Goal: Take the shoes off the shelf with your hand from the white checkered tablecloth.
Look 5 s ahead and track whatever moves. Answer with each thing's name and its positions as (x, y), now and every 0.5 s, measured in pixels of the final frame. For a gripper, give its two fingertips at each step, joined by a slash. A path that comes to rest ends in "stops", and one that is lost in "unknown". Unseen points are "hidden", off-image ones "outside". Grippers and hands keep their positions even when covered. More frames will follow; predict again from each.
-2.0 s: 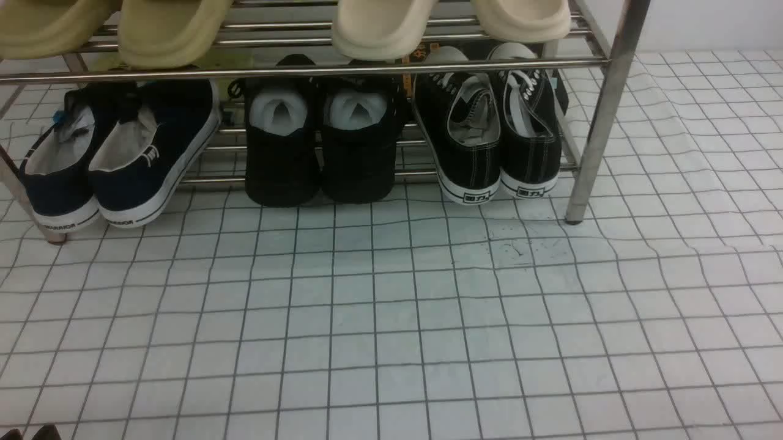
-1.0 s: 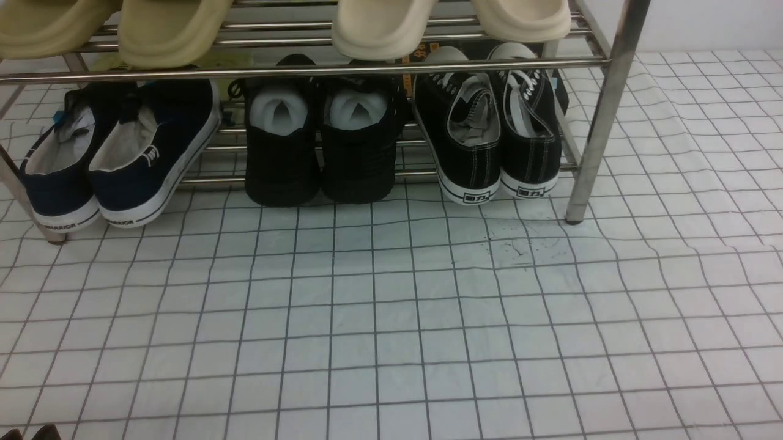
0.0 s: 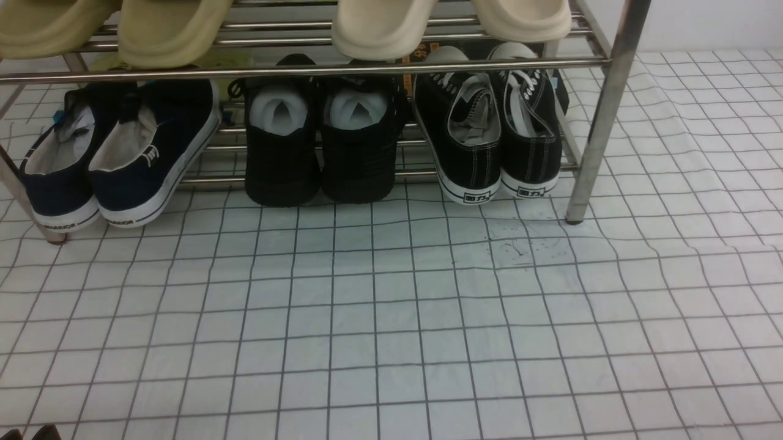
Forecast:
black canvas sneaker with white laces: (458, 125) (458, 125) (458, 125) (458, 125) (458, 125) (463, 126) (471, 135) (489, 211) (506, 297) (478, 267) (470, 281)
robot's right gripper: outside outside (672, 311)/(675, 311) (490, 187)/(515, 179) (441, 144)/(474, 128) (451, 146)/(452, 145) (470, 145)/(471, 144) (506, 184)/(509, 182) (475, 292)/(478, 291) (448, 287)/(451, 286) (439, 313)/(443, 311)

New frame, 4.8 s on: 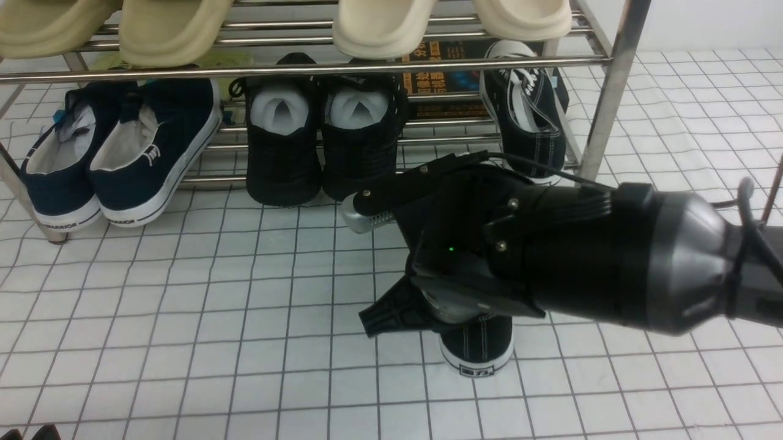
black canvas sneaker with white laces: (472, 276) (467, 289) (462, 299) stops
black canvas sneaker with white laces: (524, 120) (524, 120) (524, 120) (524, 120) (524, 120) (532, 153) (551, 196) (572, 240) (593, 284) (585, 277) (575, 271)
robot's right gripper: (442, 298)/(445, 297) (441, 317)/(449, 314) (433, 276)/(482, 256) (490, 116)/(540, 104) (489, 143)/(530, 127) (512, 174)/(514, 173) (576, 168)/(579, 167) (602, 301)/(604, 300) (572, 305)/(576, 304) (556, 312)/(560, 310) (560, 293)/(563, 291)

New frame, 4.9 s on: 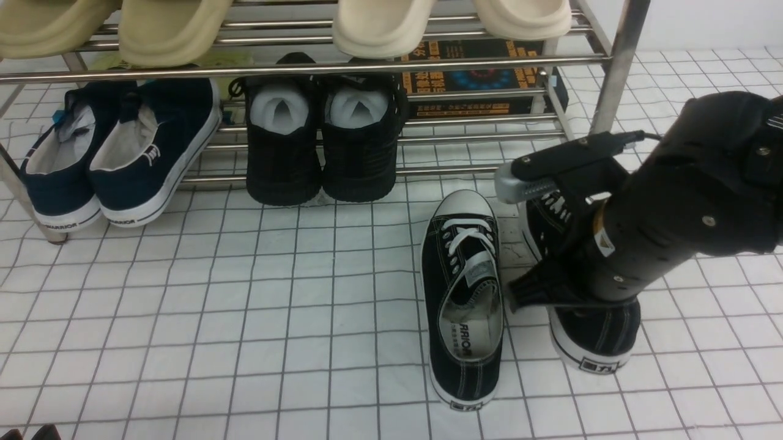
black canvas sneaker with white laces: (576, 269) (565, 283) (557, 296) (558, 302) stops
robot's right gripper: (563, 295)/(567, 294) (545, 314)/(548, 313) (536, 330)/(545, 327) (627, 286)/(664, 270) outside (756, 255)/(757, 255) (753, 258)/(754, 257) outside outside outside outside

